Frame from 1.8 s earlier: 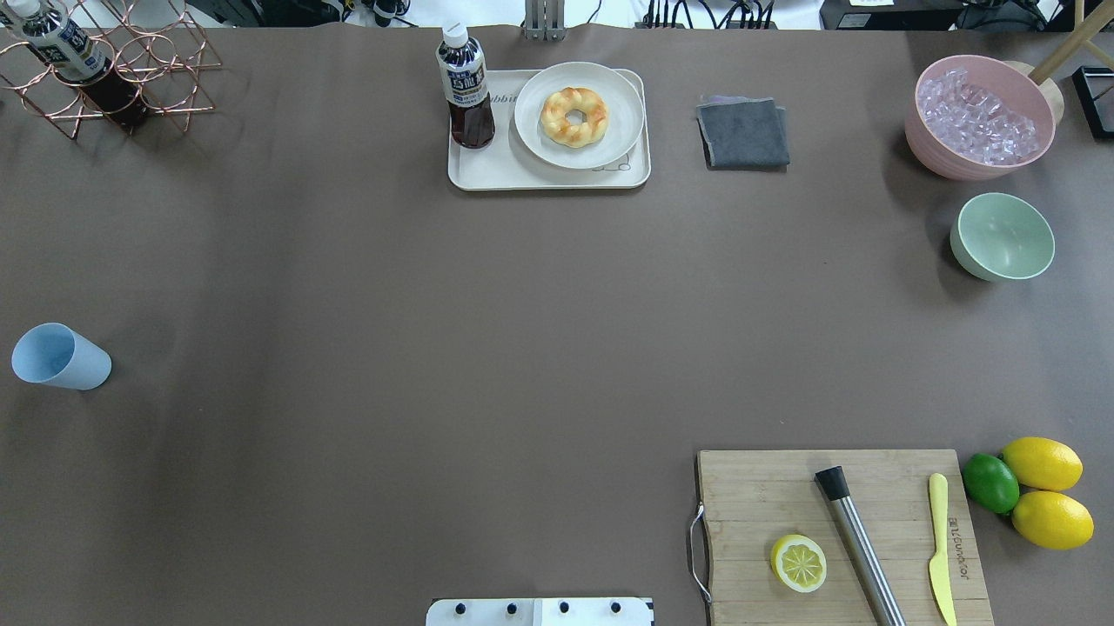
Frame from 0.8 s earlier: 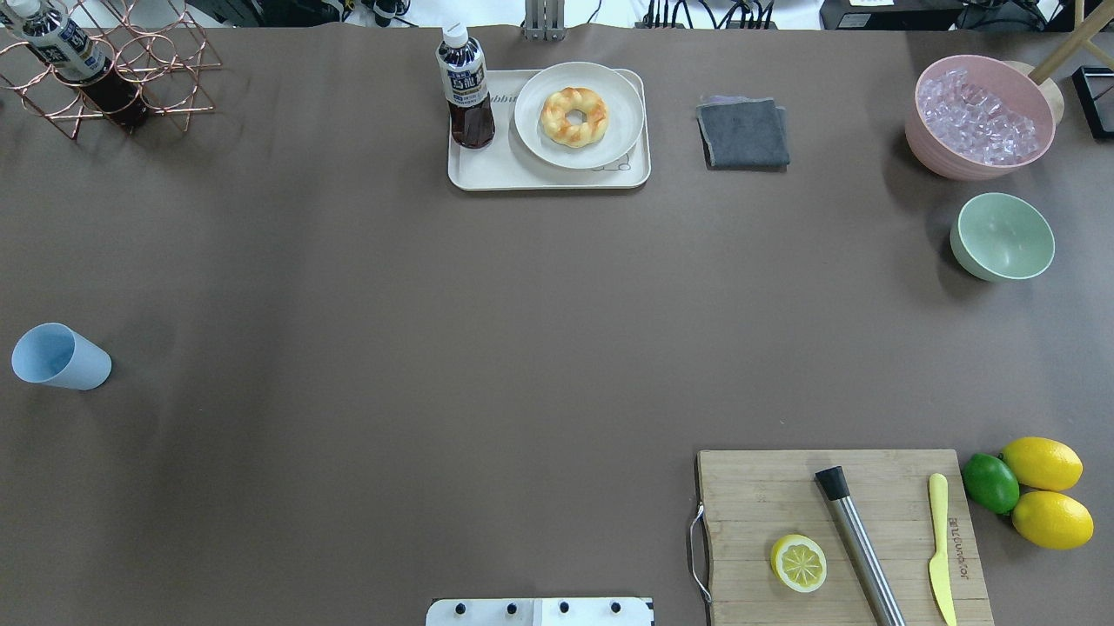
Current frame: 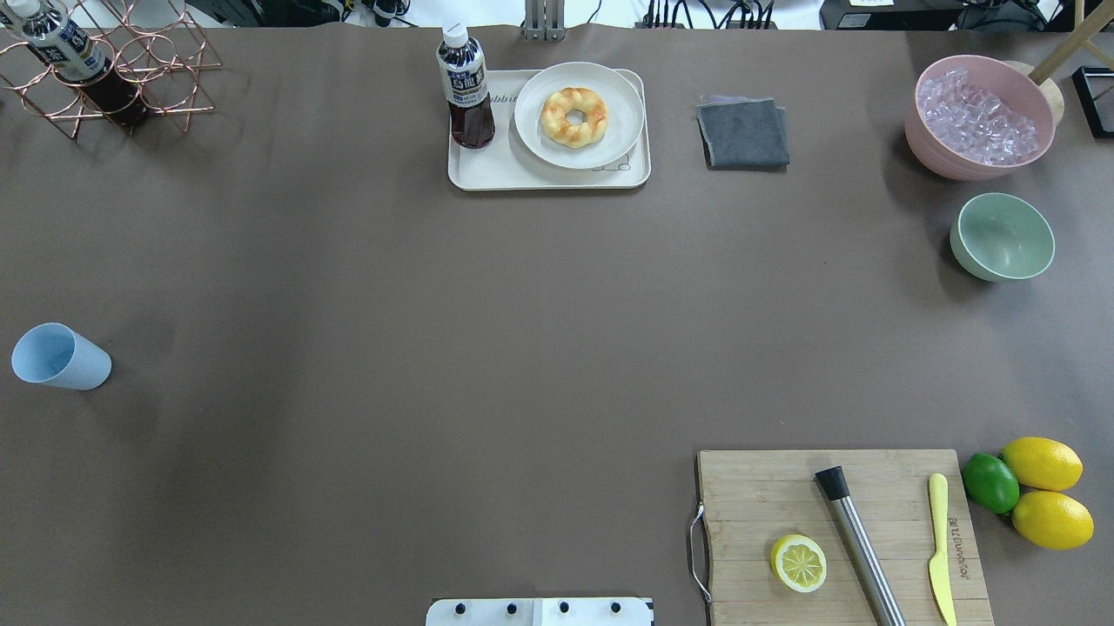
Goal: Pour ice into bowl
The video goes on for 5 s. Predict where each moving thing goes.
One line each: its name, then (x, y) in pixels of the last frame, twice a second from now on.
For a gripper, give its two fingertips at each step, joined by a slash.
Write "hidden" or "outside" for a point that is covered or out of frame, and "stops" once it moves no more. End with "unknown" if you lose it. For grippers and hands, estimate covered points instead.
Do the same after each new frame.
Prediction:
mint green bowl: (1003, 237) (1003, 237) (1003, 237) (1003, 237) (1003, 237) (1003, 237) (1003, 237) (1002, 235) (999, 228) (997, 221) (967, 204)
robot's left gripper: outside outside outside outside outside outside (1, 300)/(48, 236) (52, 340)/(90, 275) (46, 379)/(80, 316) (53, 399)/(82, 337) (61, 402)/(87, 342)
robot's right gripper: outside (1081, 206)/outside (985, 201)/(1050, 194) (941, 200)/(1000, 192) (946, 209)/(1004, 203) (962, 227)/(1020, 223) (941, 245)/(994, 242) (935, 252)/(972, 250) (953, 248)/(957, 248) (952, 234)/(954, 234) (922, 207)/(925, 207)

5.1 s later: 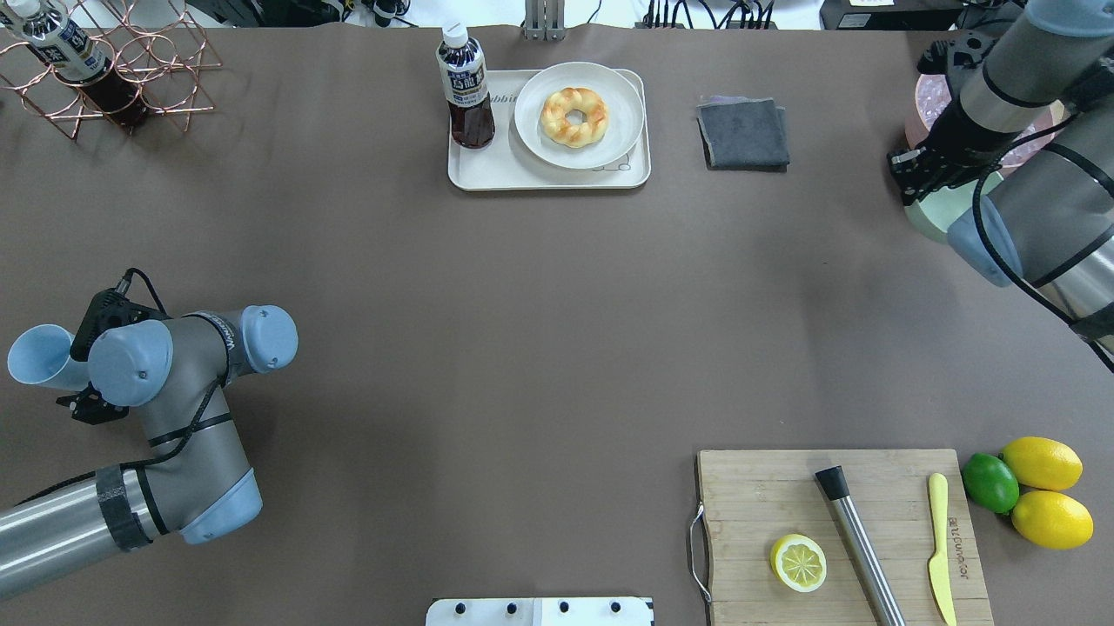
mint green bowl: (954, 198) (891, 186) hidden hidden (641, 230) (630, 246) (623, 257) hidden hidden (623, 257) (623, 257)
light blue cup: (56, 356) (55, 349) (53, 345) (51, 343) (54, 311) hidden hidden hidden hidden hidden hidden
robot's left gripper: (62, 401)/(88, 342) (45, 378)/(68, 323) (40, 379)/(62, 326) (45, 374)/(64, 329) (50, 344)/(70, 300) (47, 307)/(71, 262) (64, 286)/(90, 240) (83, 271)/(110, 224) (112, 255)/(142, 209) (143, 243)/(173, 196) (224, 257)/(255, 211)
robot's right gripper: (905, 201)/(909, 201) (813, 182)/(816, 182) (717, 181)/(720, 181) (642, 194)/(645, 194) (591, 217)/(594, 218) (575, 244)/(578, 245) (575, 256)/(578, 256) (573, 253)/(579, 253) (559, 207)/(602, 211) (635, 106)/(686, 108) (751, 65)/(802, 63)

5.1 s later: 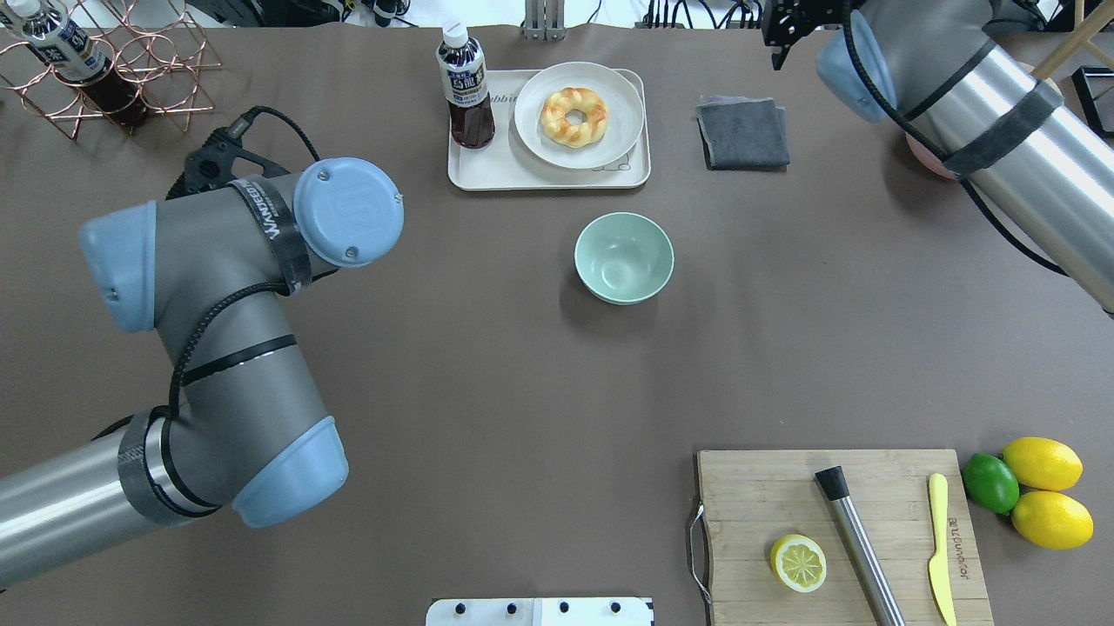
light blue cup: hidden hidden hidden (467, 292) hidden hidden hidden (620, 238) (647, 229) (656, 216) (663, 226)
robot's left gripper: (245, 266)/(277, 220) (330, 288)/(362, 241) (406, 317)/(437, 269) (467, 341)/(496, 291) (524, 321)/(549, 270) (566, 302)/(585, 250) (601, 289)/(619, 238) (616, 268)/(629, 217) (645, 254)/(656, 203) (659, 239)/(660, 189) (670, 251)/(664, 203)
robot's right gripper: (781, 67)/(834, 64) (883, 95)/(935, 90) (966, 131)/(1015, 126) (1038, 176)/(1094, 169) (1091, 215)/outside outside outside outside outside outside outside

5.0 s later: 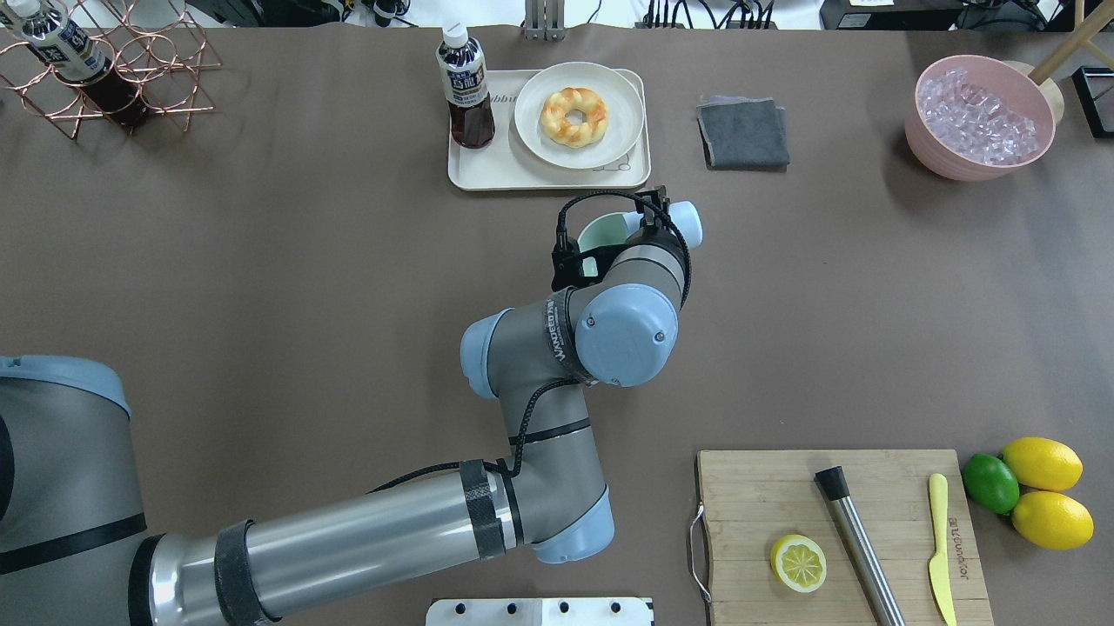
light blue cup: (663, 226) (666, 216) (662, 223) (666, 215) (623, 199) (488, 195) (409, 188) hidden hidden hidden hidden
robot's left gripper: (670, 251)/(664, 203) (675, 237)/(660, 192) (673, 242)/(652, 199) (677, 230)/(655, 188) (629, 234)/(621, 185) (489, 218)/(494, 163) (342, 227)/(358, 177) (177, 233)/(204, 187) (31, 276)/(66, 233) outside/(7, 291) outside/(9, 311)

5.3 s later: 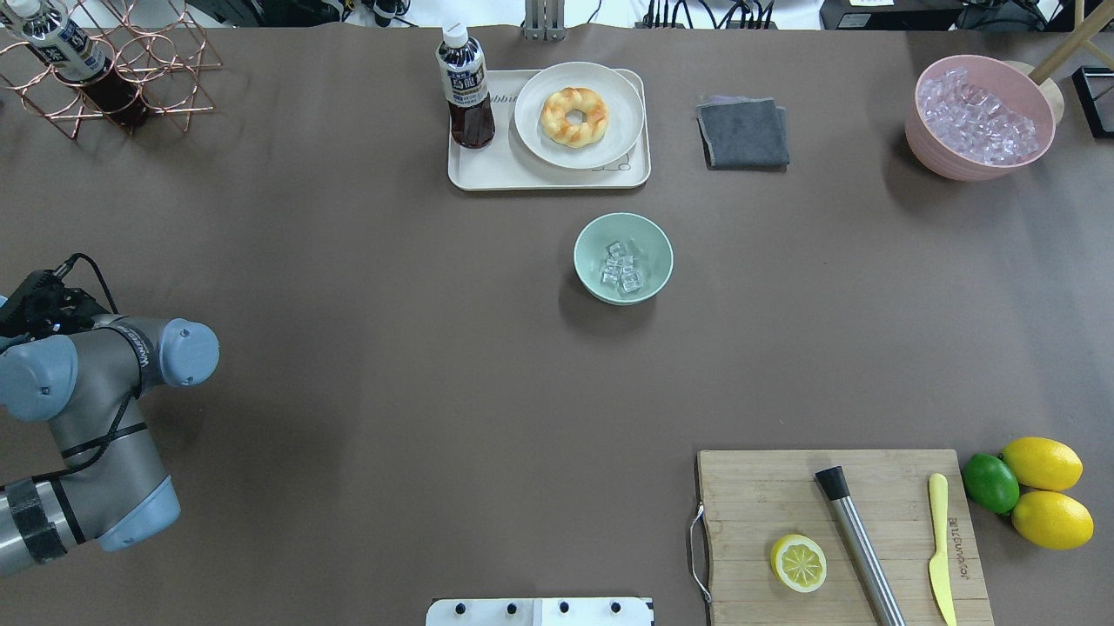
robot's left gripper: outside/(12, 312) outside/(23, 304) outside/(30, 257) outside/(25, 176) outside outside outside outside outside outside outside
robot's right gripper: outside outside outside outside outside outside outside outside outside (938, 144)/(1014, 154) (785, 169)/(858, 172)

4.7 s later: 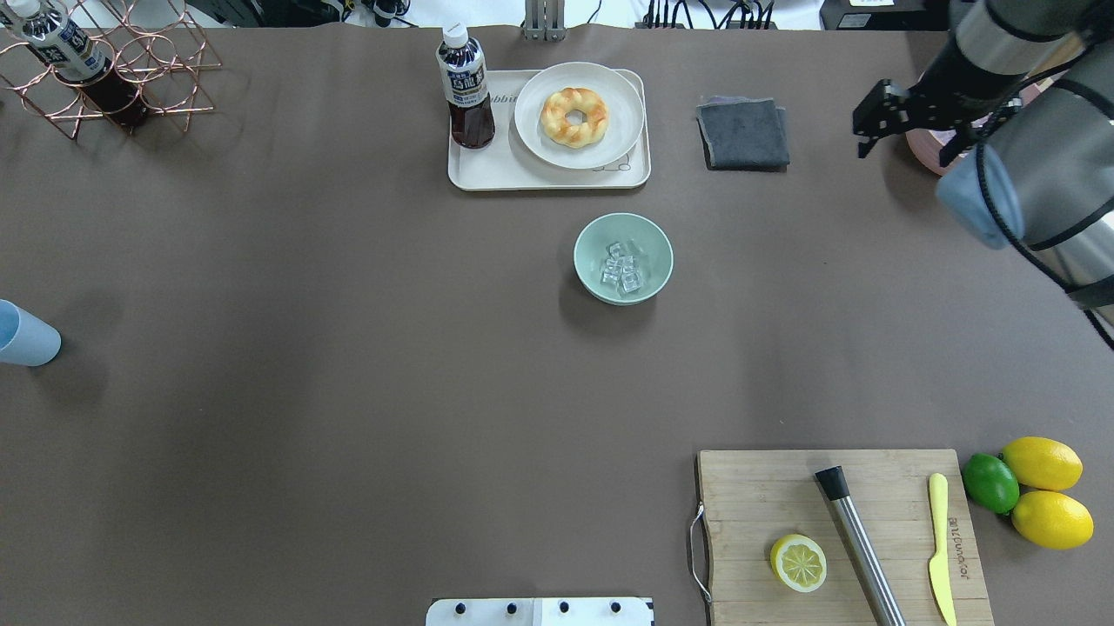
mint green bowl: (623, 257) (623, 257) (623, 257) (623, 257) (623, 257) (623, 257) (621, 255) (615, 247) (614, 246) (634, 222) (656, 193)
small batch of clear ice cubes: (620, 268) (620, 268) (620, 268) (620, 268) (620, 268) (620, 268) (618, 266) (614, 262) (608, 257) (626, 232) (649, 205)
robot's right gripper: (862, 154)/(937, 161) (735, 178)/(805, 179) (672, 201)/(738, 197) (659, 215)/(722, 209) (653, 222)/(714, 217) (641, 233)/(697, 227) (635, 244)/(685, 238) (646, 245)/(667, 243) (656, 244)/(659, 244) (666, 225)/(669, 225) (722, 175)/(725, 174)

